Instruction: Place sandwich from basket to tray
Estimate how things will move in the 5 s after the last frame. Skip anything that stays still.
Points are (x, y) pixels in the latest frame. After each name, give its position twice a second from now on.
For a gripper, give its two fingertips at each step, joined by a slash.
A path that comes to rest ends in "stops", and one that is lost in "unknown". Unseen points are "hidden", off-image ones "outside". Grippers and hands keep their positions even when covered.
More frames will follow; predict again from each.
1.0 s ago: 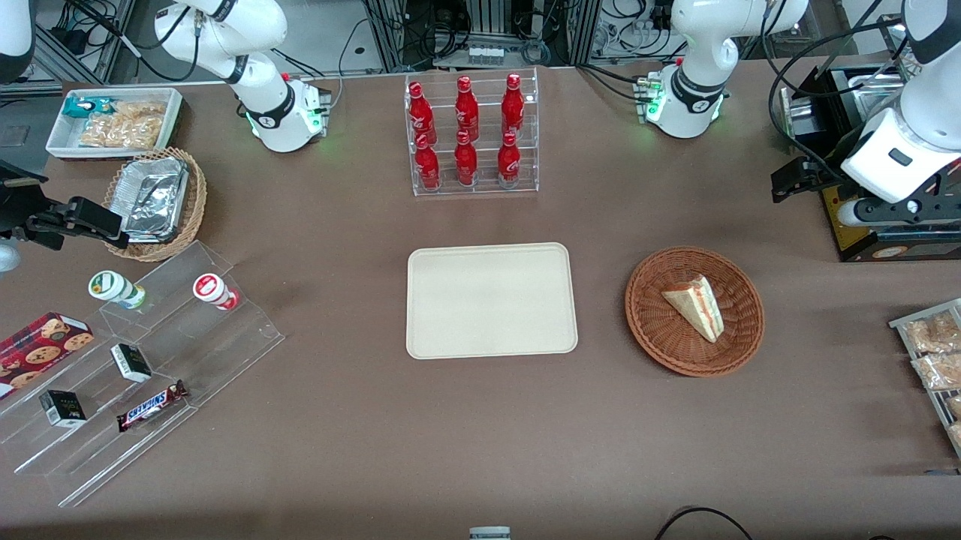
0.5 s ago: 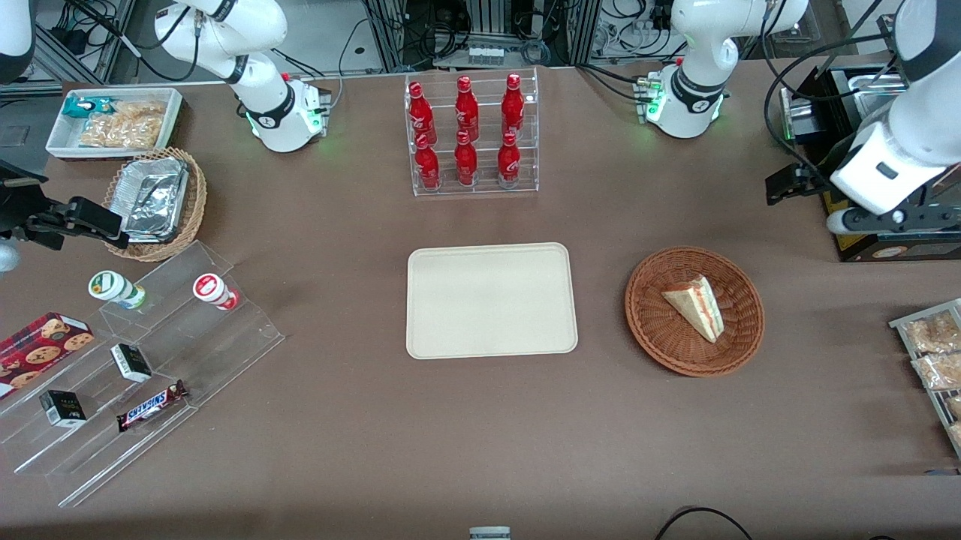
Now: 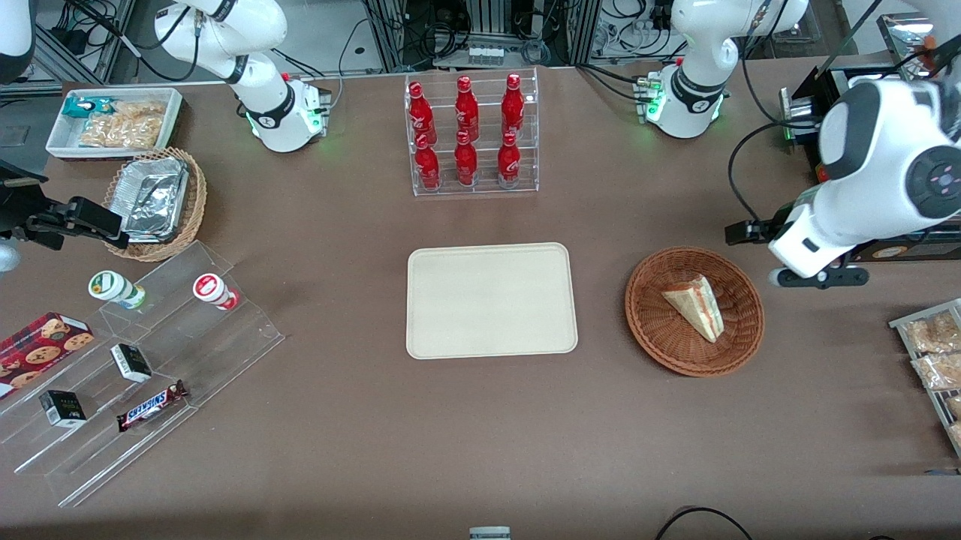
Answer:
wedge sandwich: (695, 306) (695, 306) (695, 306) (695, 306) (695, 306) (695, 308) (694, 305) (647, 305) (571, 304) (530, 302) (506, 301)
gripper: (732, 239)/(782, 238) (706, 266)/(750, 264) (696, 282)/(733, 264) (688, 295)/(713, 267) (683, 303)/(705, 274) (685, 299)/(695, 285) (696, 287)/(701, 283) (647, 281)/(653, 279) (564, 274)/(570, 273) (516, 276)/(521, 275) (491, 277)/(497, 276)

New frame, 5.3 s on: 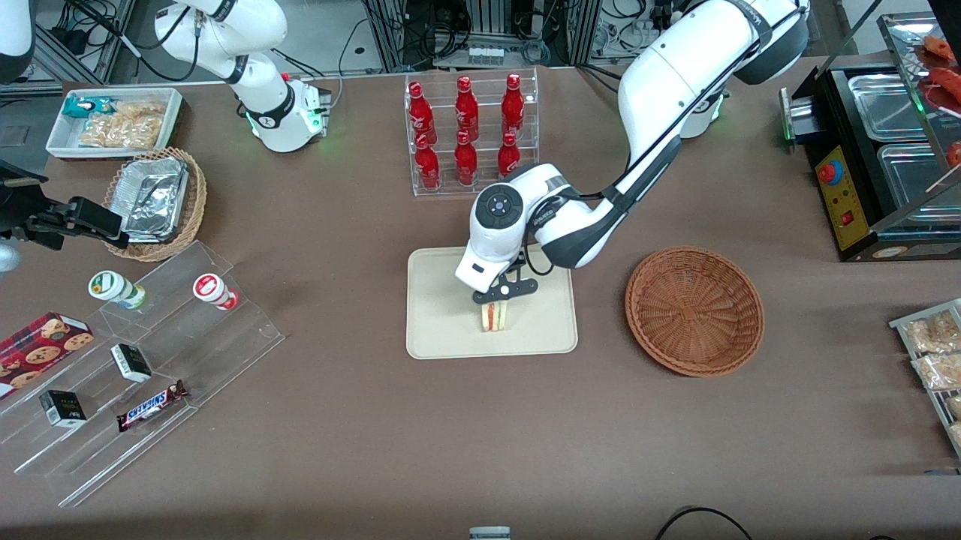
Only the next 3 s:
gripper: (489, 278)/(495, 277) (485, 279)/(499, 276) (473, 286)/(512, 277) (502, 293)/(545, 279) (572, 303)/(614, 280) (638, 301)/(682, 280) (680, 275)/(729, 259)

